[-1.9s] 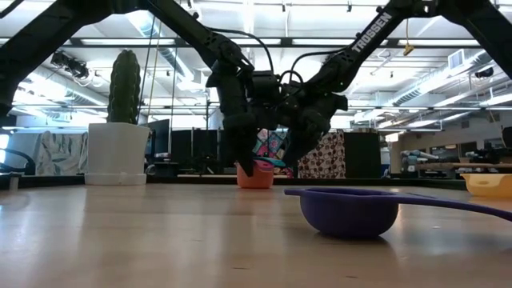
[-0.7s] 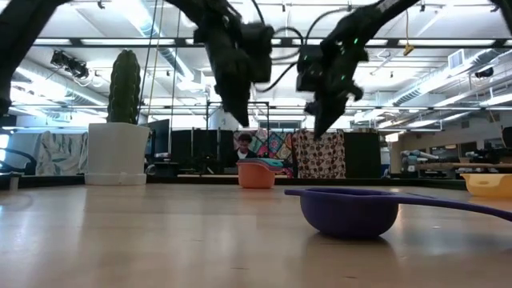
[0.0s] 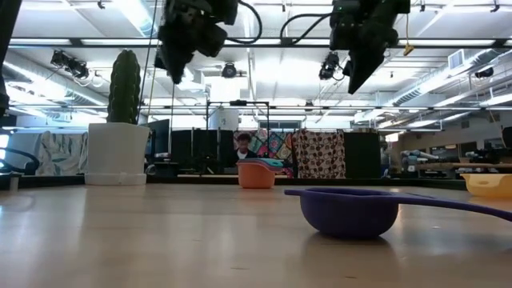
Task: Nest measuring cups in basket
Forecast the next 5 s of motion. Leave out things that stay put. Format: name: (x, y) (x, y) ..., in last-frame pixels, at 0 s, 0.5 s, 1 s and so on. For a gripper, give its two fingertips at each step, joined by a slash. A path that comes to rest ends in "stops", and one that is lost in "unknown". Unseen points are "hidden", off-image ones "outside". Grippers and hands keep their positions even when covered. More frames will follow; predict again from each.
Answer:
yellow measuring cup: (490, 185) (490, 185) (490, 185) (490, 185) (490, 185) (490, 185) (454, 173) (401, 154) (346, 134) (290, 114) (270, 129)
robot's left gripper: (176, 83)/(176, 83) (156, 63)/(156, 63) (162, 64)/(162, 64) (164, 69)/(164, 69) (163, 70)/(163, 70) (164, 71)/(164, 70) (164, 71)/(164, 70) (162, 66)/(162, 66) (158, 60)/(158, 60) (152, 58)/(152, 57) (155, 58)/(155, 58)
robot's right gripper: (350, 91)/(349, 92) (370, 93)/(370, 94) (373, 93)/(371, 97) (433, 119)/(423, 126) (465, 155)/(453, 161) (487, 179)/(473, 184) (444, 179)/(443, 180) (360, 112)/(359, 112) (311, 90)/(310, 90) (274, 104)/(273, 103) (254, 122)/(252, 122)

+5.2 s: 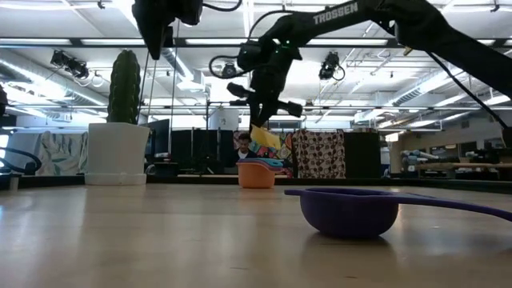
yellow measuring cup: (265, 138) (263, 139) (263, 141) (262, 144) (259, 147) (258, 147) (254, 147) (252, 151) (250, 158) (249, 164) (249, 164)
robot's left gripper: (156, 60)/(155, 59) (155, 64)/(155, 64) (155, 65)/(155, 64) (155, 65)/(155, 65) (155, 65)/(155, 65) (155, 65)/(155, 65) (155, 65)/(155, 65) (155, 65)/(155, 65) (155, 65)/(155, 65) (171, 68)/(171, 67) (196, 99)/(197, 99)
robot's right gripper: (251, 133)/(250, 133) (249, 134)/(248, 133) (248, 132)/(246, 131) (251, 142)/(249, 142) (244, 140)/(242, 139) (248, 141)/(244, 139) (248, 138)/(244, 137) (246, 138)/(245, 138) (250, 138)/(244, 136) (262, 108)/(258, 108) (296, 114)/(295, 115)

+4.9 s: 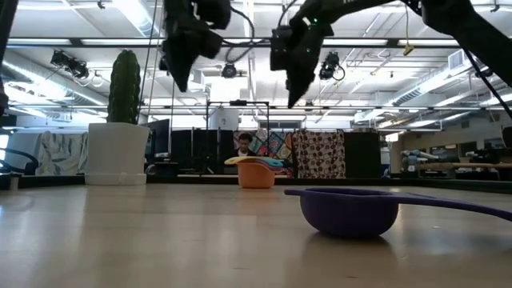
robot's left gripper: (183, 91)/(183, 91) (214, 121)/(214, 121) (219, 137)/(219, 137) (207, 162)/(207, 161) (228, 166)/(228, 166) (243, 161)/(243, 161) (252, 158)/(252, 158) (252, 158)/(252, 158) (205, 112)/(205, 112) (172, 103)/(172, 102) (96, 74)/(97, 73)
robot's right gripper: (289, 107)/(289, 107) (306, 135)/(306, 135) (301, 147)/(301, 148) (296, 154)/(296, 154) (285, 156)/(285, 156) (283, 165)/(283, 165) (278, 163)/(278, 163) (281, 164)/(280, 164) (313, 142)/(313, 142) (361, 64)/(361, 65) (370, 62)/(370, 62)

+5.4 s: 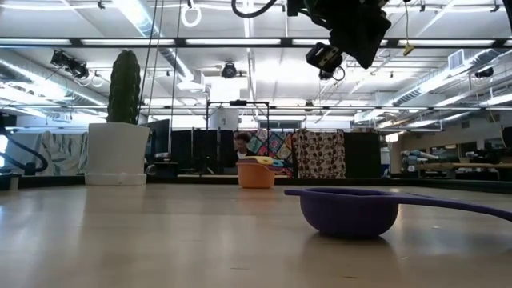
robot's right gripper: (369, 62)/(368, 62) (368, 62)/(367, 63) (365, 62)/(364, 63) (362, 62)/(361, 63) (361, 64)/(360, 65) (358, 65)/(357, 66) (354, 69)/(353, 70) (353, 70)/(352, 71) (349, 70)/(349, 71) (348, 70)/(347, 71) (340, 67)/(340, 68)

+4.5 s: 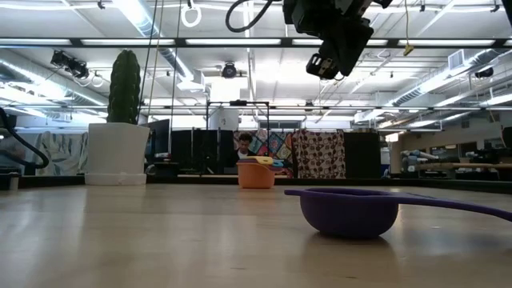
green measuring cup: hidden hidden hidden hidden (19, 56) (130, 65) (222, 78) (238, 106) (254, 133) (260, 145) (258, 156)
robot's left gripper: outside outside outside outside outside (158, 59)/(157, 59) (217, 81)/(217, 81) (250, 114)/(249, 114) (255, 145)/(254, 145) (252, 151)/(251, 151) (251, 152)/(249, 153)
robot's right gripper: (348, 70)/(347, 71) (340, 67)/(340, 68) (338, 67)/(337, 68) (341, 64)/(340, 64) (341, 24)/(340, 25) (341, 15)/(340, 16) (330, 27)/(330, 27) (327, 34)/(327, 34) (329, 40)/(329, 40) stops

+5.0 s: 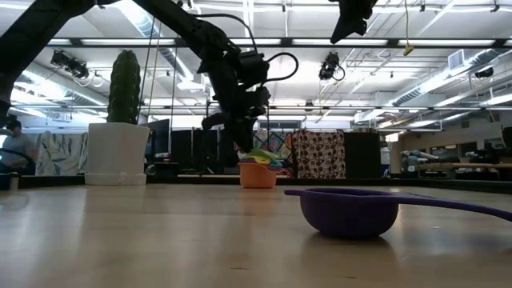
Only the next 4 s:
robot's left gripper: (251, 152)/(249, 153) (253, 148)/(251, 149) (227, 141)/(226, 141) (237, 152)/(237, 152) (242, 154)/(242, 154) (251, 161)/(251, 161) (254, 159)/(254, 159) (240, 150)/(240, 150) (227, 123)/(227, 123)
robot's right gripper: (330, 41)/(330, 42) (330, 41)/(330, 42) (325, 57)/(325, 57) (305, 106)/(305, 107) (291, 148)/(291, 148) (280, 163)/(281, 163) (273, 167)/(273, 167) (279, 139)/(279, 140) (292, 95)/(292, 95)

